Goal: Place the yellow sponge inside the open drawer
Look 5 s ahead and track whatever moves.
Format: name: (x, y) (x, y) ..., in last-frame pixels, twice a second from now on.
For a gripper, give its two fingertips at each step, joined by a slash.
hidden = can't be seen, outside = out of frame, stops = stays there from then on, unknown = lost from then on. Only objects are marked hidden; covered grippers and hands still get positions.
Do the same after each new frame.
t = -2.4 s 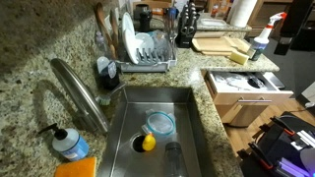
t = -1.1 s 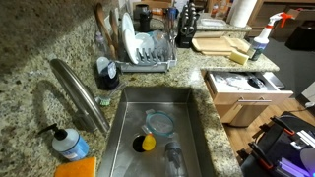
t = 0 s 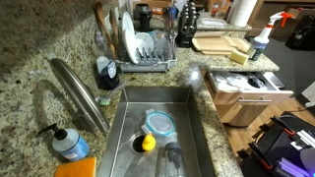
gripper: outside/(297, 46) (310, 40)/(284, 37) (308, 38)/(284, 36) (298, 37)/(279, 40) (287, 36)/(272, 40) (279, 37)/(271, 41) (274, 47)/(270, 51) (273, 44)/(266, 49) (270, 26)/(261, 36) (267, 23)/(258, 33) (259, 35)/(256, 44)

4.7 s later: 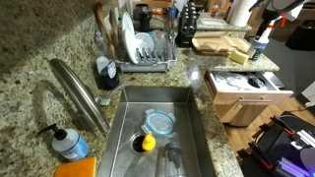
yellow sponge: (239, 58) (239, 58) (239, 58) (239, 58) (239, 58) (239, 58) (239, 58) (239, 58) (238, 58) (237, 61) (238, 67)
gripper: (262, 30)/(257, 39) (258, 33)/(254, 42) (258, 30)/(252, 39) (249, 41)/(245, 48) (249, 44)/(244, 51) (244, 50)/(240, 57) (243, 53)/(238, 59) (242, 54)/(238, 60) (241, 57)/(239, 59) (234, 58)/(234, 59) (246, 64)/(246, 64)

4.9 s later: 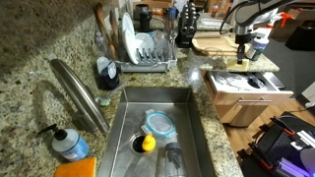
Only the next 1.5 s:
yellow sponge: (238, 64) (240, 74) (243, 83) (245, 89)
gripper: (240, 63)/(240, 64) (258, 66)/(258, 67) (257, 67)/(255, 71) (256, 53)/(251, 60)

